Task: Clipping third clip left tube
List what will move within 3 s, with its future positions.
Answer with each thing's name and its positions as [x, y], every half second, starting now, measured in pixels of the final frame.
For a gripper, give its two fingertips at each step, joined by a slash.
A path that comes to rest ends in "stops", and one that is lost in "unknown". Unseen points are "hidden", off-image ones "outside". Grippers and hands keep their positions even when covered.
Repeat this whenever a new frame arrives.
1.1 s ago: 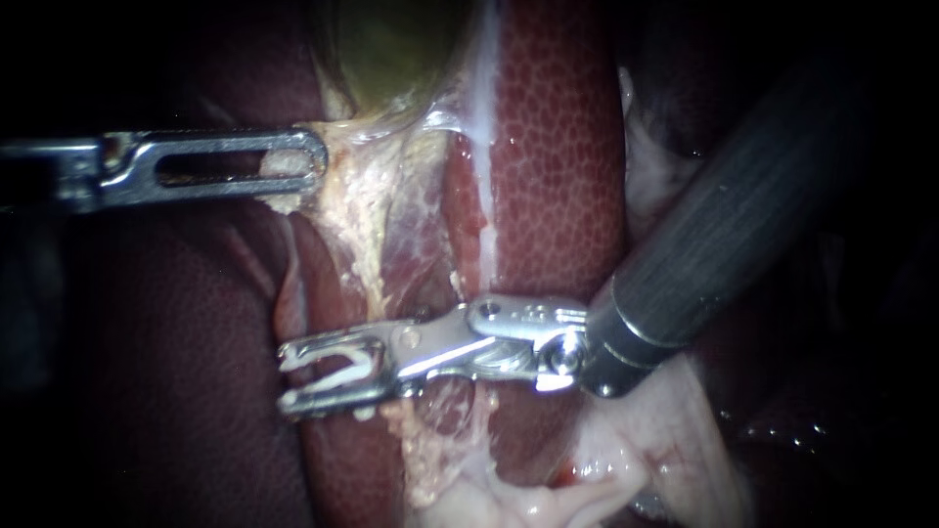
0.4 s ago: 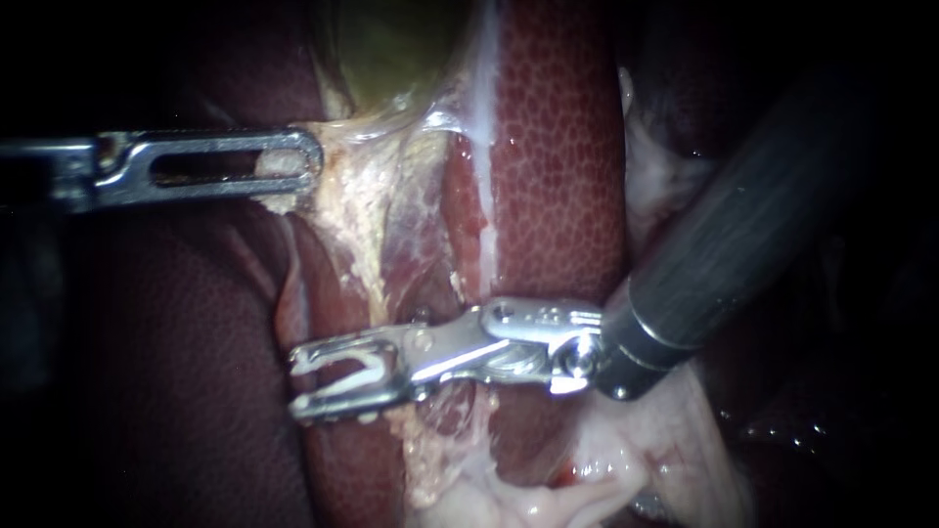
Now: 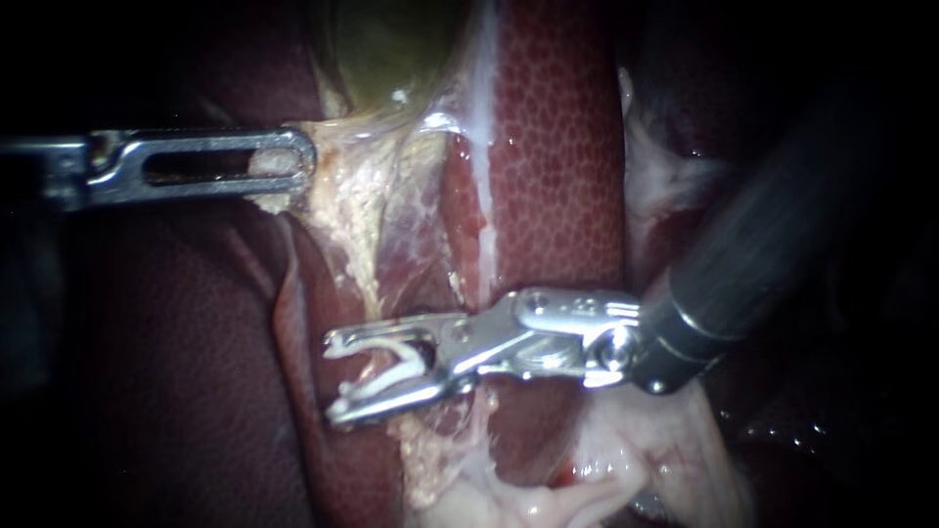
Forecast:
white surgical clip: [376, 374] [428, 340] [419, 332] [395, 339] [367, 350] [344, 349] [340, 341]
right gripper: [324, 342]/[330, 419] [381, 306]/[389, 384] [376, 295]/[379, 375] [352, 300]/[351, 382] [318, 315]/[321, 397] [292, 318]/[298, 397] [288, 326]/[290, 368]

